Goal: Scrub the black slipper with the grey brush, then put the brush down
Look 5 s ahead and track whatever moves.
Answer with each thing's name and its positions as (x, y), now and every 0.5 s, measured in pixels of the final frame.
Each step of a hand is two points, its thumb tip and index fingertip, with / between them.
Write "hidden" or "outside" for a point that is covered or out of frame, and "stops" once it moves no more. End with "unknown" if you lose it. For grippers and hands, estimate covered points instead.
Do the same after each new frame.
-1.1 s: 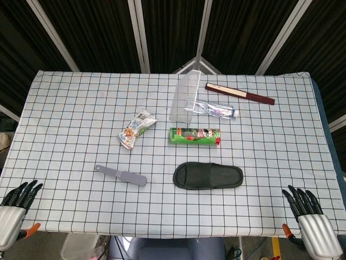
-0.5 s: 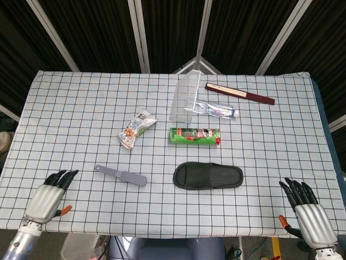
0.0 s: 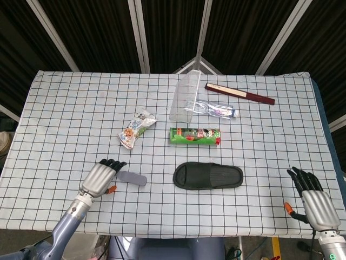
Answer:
grey brush: (121, 175) (121, 175) (121, 175) (121, 175) (120, 176) (121, 171) (125, 160) (135, 152) (150, 152) (162, 159) (171, 163)
left robot hand: (116, 187)/(126, 163) (127, 185)/(138, 166) (133, 185)/(143, 169) (134, 186)/(143, 173) (135, 185)/(141, 174) (136, 179)/(141, 168) (141, 167)/(146, 155) (151, 159)/(155, 147) (165, 159)/(169, 147) (177, 166)/(181, 154) (187, 171)/(191, 160)
right robot hand: (285, 203)/(287, 170) (289, 202)/(292, 169) (291, 203)/(294, 169) (292, 203)/(294, 169) (292, 203)/(295, 169) (286, 204)/(287, 171) (258, 209)/(252, 179) (232, 206)/(221, 181) (219, 207)/(209, 181) (217, 209)/(208, 184) (215, 209)/(206, 186)

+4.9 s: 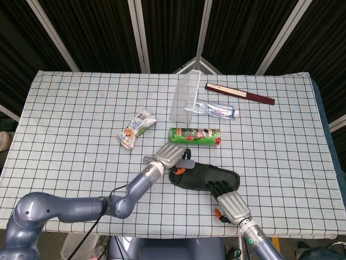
grey brush: (169, 162) (181, 166) (189, 170) (180, 171) (174, 170) (188, 171) (174, 171) (161, 169) (148, 167) (124, 170) (103, 174)
black slipper: (204, 177) (209, 187) (208, 188) (206, 188) stops
left robot hand: (185, 170)/(189, 159) (195, 175)/(200, 164) (204, 178)/(208, 167) (195, 180)/(200, 170) (190, 178)/(194, 167) (204, 180)/(208, 168) (190, 179)/(194, 168) (178, 177)/(182, 166) (165, 175)/(169, 164) (142, 178)/(146, 167) (116, 183)/(123, 170)
right robot hand: (216, 209)/(206, 185) (214, 211)/(208, 190) (211, 212)/(205, 192) (209, 212)/(204, 192) (208, 213)/(202, 193) (207, 214)/(201, 194) (206, 215)/(200, 194) (210, 213)/(202, 192) (224, 207)/(214, 184) (243, 200)/(236, 173) (276, 197)/(275, 168)

